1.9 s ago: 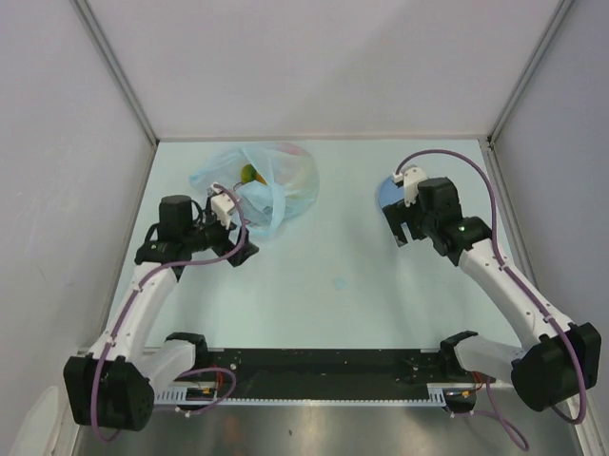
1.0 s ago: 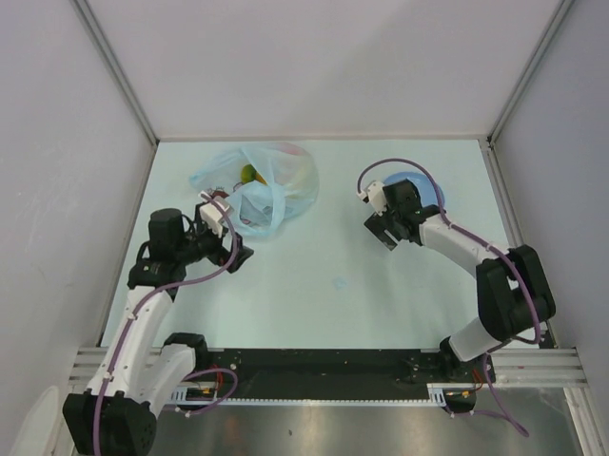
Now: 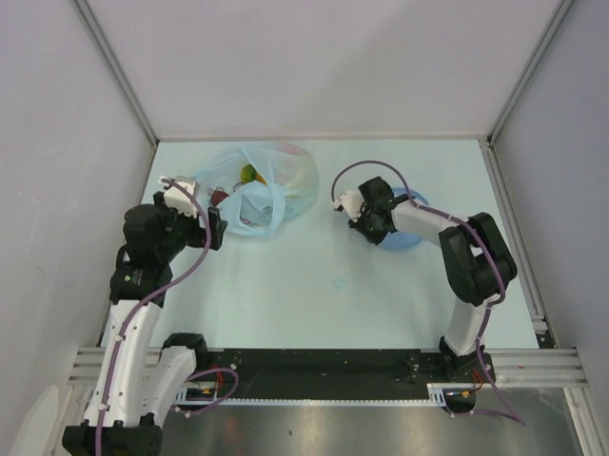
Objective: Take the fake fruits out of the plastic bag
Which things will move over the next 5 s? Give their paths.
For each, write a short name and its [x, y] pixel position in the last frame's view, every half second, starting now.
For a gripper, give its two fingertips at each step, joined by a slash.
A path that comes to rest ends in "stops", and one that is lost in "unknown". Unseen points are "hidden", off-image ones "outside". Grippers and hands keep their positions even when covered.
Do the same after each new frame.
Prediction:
light blue plastic bag: [261, 187] [261, 187] [261, 187] [261, 187] [256, 185] [268, 186] [275, 187] [278, 187] [281, 185] [315, 157] [372, 113]
blue plate: [398, 219] [367, 241] [336, 263] [315, 278] stops
yellow banana bunch: hidden hidden hidden hidden hidden hidden [296, 179] [297, 180] [302, 178] [320, 161] [377, 123]
reddish-brown round fruit: [220, 198] [220, 198] [220, 198] [220, 198] [220, 198] hidden hidden hidden [241, 195] hidden hidden
bright red fruit: [288, 155] hidden hidden hidden hidden [284, 153] [284, 154] [284, 155] [283, 155] hidden [346, 112]
red-orange fruit: [264, 177] [264, 177] [264, 177] [264, 177] [263, 176] [269, 175] [275, 178] [278, 181] [278, 180] hidden [369, 122]
robot's left gripper: [191, 211]/[225, 221] [169, 207]/[206, 211] [159, 204]/[198, 204] [154, 196]/[192, 193] [156, 191]/[193, 189] [174, 159]/[208, 168] [208, 180]/[235, 196] [208, 186]/[231, 198] [221, 176]/[221, 176] [275, 110]/[275, 110] [313, 67]/[313, 67]
robot's right gripper: [370, 240]/[371, 238] [318, 299]/[318, 299] [326, 320]/[323, 299] [279, 213]/[298, 197] [279, 221]/[279, 221] [305, 197]/[305, 197] [309, 217]/[309, 217] [314, 213]/[314, 213] [335, 210]/[335, 210] [405, 117]/[405, 117] [469, 59]/[469, 59]

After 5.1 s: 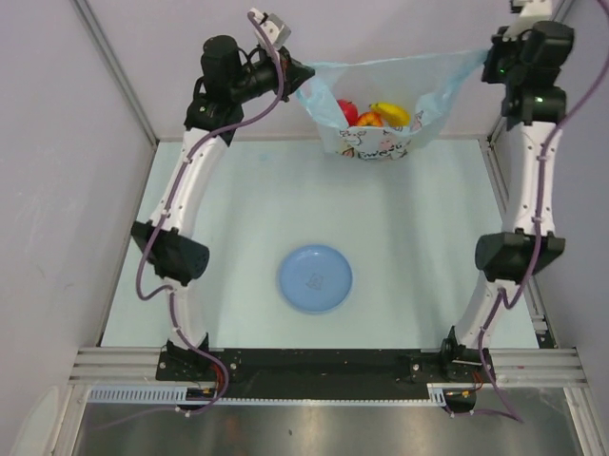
light blue plastic bag: [383, 105] [380, 195] [382, 198] [383, 198] [384, 199] [385, 199] [383, 197] [382, 193] [381, 191] [379, 190] [389, 200]
yellow banana bunch: [390, 115] [398, 200] [388, 209] [388, 212] hidden hidden hidden [390, 203] [385, 195] [383, 190] [387, 186]
dark purple round fruit: hidden [372, 209] [360, 212] hidden hidden [361, 210] stops
green round fruit: hidden [344, 201] [344, 201] [350, 201] [353, 200] [355, 199] [356, 199] [356, 198] [354, 196] [353, 195] hidden
reddish-brown round fruit: hidden [375, 224] [378, 221] hidden hidden [375, 229] hidden hidden [383, 209] hidden [384, 214]
bright red fruit: [346, 112] [348, 166] [349, 166] hidden hidden [354, 183] [354, 181] stops
red-orange fruit: [369, 122] [366, 175] [364, 179] hidden hidden [364, 194] hidden [364, 190] [364, 182] stops
robot's left gripper: [314, 71]/[314, 71] [333, 199]/[333, 199] [333, 197]/[335, 199] [337, 189]/[337, 189] [337, 185]/[337, 185] [339, 184]/[339, 184] [339, 182]/[339, 182] [338, 182]/[338, 183] [335, 184]/[335, 185] stops
robot's right gripper: [485, 58]/[485, 58] [450, 227]/[456, 227] [400, 192]/[411, 184] [358, 205]/[359, 205] [418, 189]/[420, 188] [407, 243]/[409, 241] [397, 217]/[400, 212] [392, 210]/[402, 186] [395, 194]/[395, 194] [385, 198]/[385, 198] [417, 240]/[419, 238]

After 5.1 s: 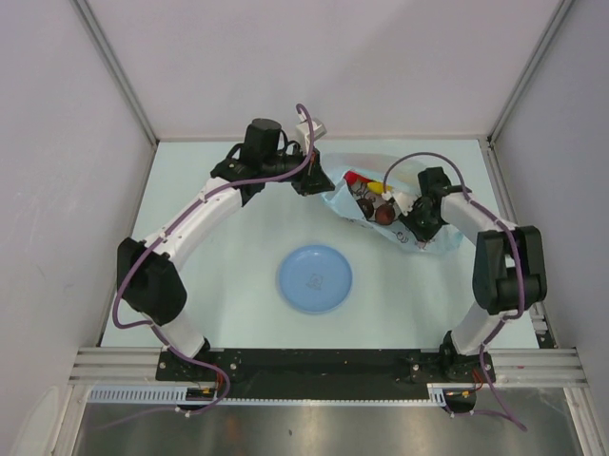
light blue plastic bag: [391, 201] [386, 200] [387, 194] [387, 191] [388, 188] [390, 193] [389, 198] stops
yellow banana bunch: [388, 185] hidden [387, 186] [390, 188] [389, 191] [374, 193] [354, 208] [319, 220] [300, 218] [284, 241] [283, 265]
robot's left gripper: [335, 187]/[335, 187] [336, 187]/[337, 187] [337, 184]/[338, 184] [338, 184]/[339, 185] [339, 185]/[340, 186] [337, 177]/[340, 179] [323, 163]/[338, 178] [288, 170]/[302, 181] [295, 204]/[305, 209] [277, 231]/[284, 236] [270, 255]/[279, 261]
robot's right gripper: [420, 240]/[422, 237] [384, 219]/[387, 213] [404, 195]/[413, 190] [413, 195]/[428, 190] [425, 188]/[425, 188] [404, 188]/[404, 188] [383, 193]/[383, 193] [354, 203]/[354, 203] [338, 199]/[338, 199] [328, 230]/[349, 203] [373, 194]/[402, 182]

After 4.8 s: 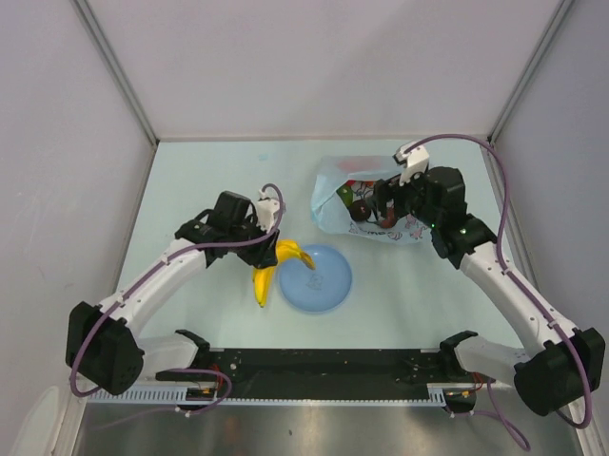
yellow banana bunch: [276, 265] [298, 264] [305, 259] stops
dark purple round fruit: [360, 210] [360, 210] [361, 210] [360, 210] [360, 210] [360, 210] [361, 210] hidden [382, 190] [364, 241] hidden
bright red fruit: [350, 166] [350, 166] [350, 166] [350, 166] [350, 166] [350, 166] [350, 166] hidden [368, 174] [352, 167] [350, 166]
robot's left gripper: [267, 255]/[276, 261] [290, 254]/[298, 260] [297, 249]/[306, 255] [295, 247]/[308, 257] [286, 239]/[303, 251] [283, 230]/[301, 240] [284, 221]/[302, 232] [281, 220]/[300, 230] [273, 216]/[292, 224] [279, 220]/[297, 227] [282, 221]/[300, 229]
robot's right gripper: [367, 199]/[394, 185] [378, 192]/[407, 181] [383, 193]/[411, 184] [384, 193]/[412, 184] [387, 207]/[413, 196] [379, 229]/[397, 224] [355, 206]/[378, 203] [351, 205]/[368, 203] [371, 188]/[388, 185] [365, 236]/[378, 222] [340, 279]/[341, 258]

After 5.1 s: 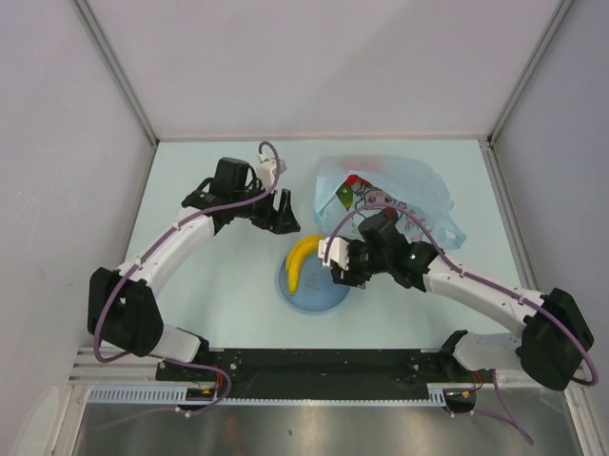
light blue plastic bag: [385, 199] [385, 199] [385, 199] [385, 199] [385, 199] [385, 199] [382, 197] [373, 200] [366, 202] stops
robot's left gripper: [282, 220]/[299, 228] [281, 218]/[298, 227] [280, 222]/[298, 230] [281, 222]/[299, 230] [283, 218]/[301, 224] [299, 177]/[319, 189] [327, 207]/[327, 207] [318, 220]/[318, 220] stops
robot's right gripper: [338, 279]/[339, 258] [323, 276]/[323, 256] [324, 279]/[323, 256] [326, 279]/[327, 246] [363, 226]/[377, 214] [361, 216]/[377, 209] [363, 212]/[381, 205] [346, 200]/[367, 196] [329, 193]/[354, 190] [329, 196]/[347, 192] [332, 183]/[350, 178]

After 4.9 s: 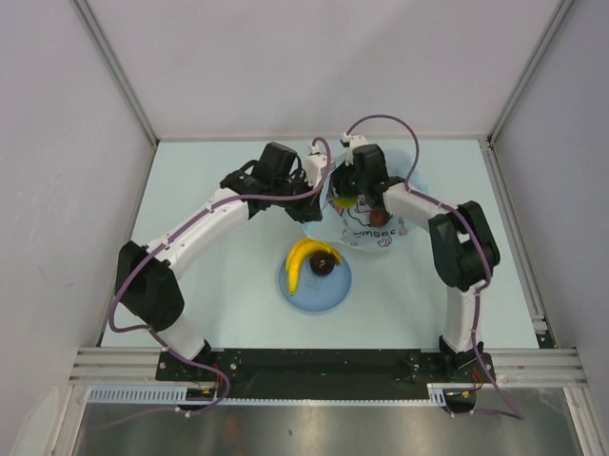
light blue plastic bag: [365, 199] [368, 208] [374, 211] [379, 211] [377, 206] [375, 215] [375, 220] stops
green round fruit: [344, 197] [359, 222] [373, 246] hidden hidden hidden [332, 289] [332, 288] [335, 283] [339, 279] [339, 279]
reddish-brown round fruit: [379, 217] hidden hidden [368, 224] [364, 222] [364, 223] [364, 225] [364, 225] [364, 226] [363, 226] [359, 228]
red-orange fruit: hidden [357, 215] [355, 212] [355, 213] [354, 204] [347, 206] stops
robot's left gripper: [322, 218]/[322, 218] [322, 212]/[322, 212] [329, 201]/[329, 201] [328, 200]/[328, 200] [328, 189]/[328, 189] [318, 197]/[318, 197] [317, 196]/[317, 196] [317, 197]/[317, 197] [318, 197]/[318, 197] [319, 198]/[319, 198] [320, 205]/[320, 205]
robot's right gripper: [331, 187]/[349, 183] [349, 194]/[368, 186] [355, 237]/[372, 227] [339, 258]/[351, 240] [336, 298]/[337, 274] [324, 297]/[324, 274] [323, 295]/[323, 267] [324, 296]/[325, 268] [324, 287]/[328, 260] [326, 287]/[332, 258] [354, 235]/[360, 227]

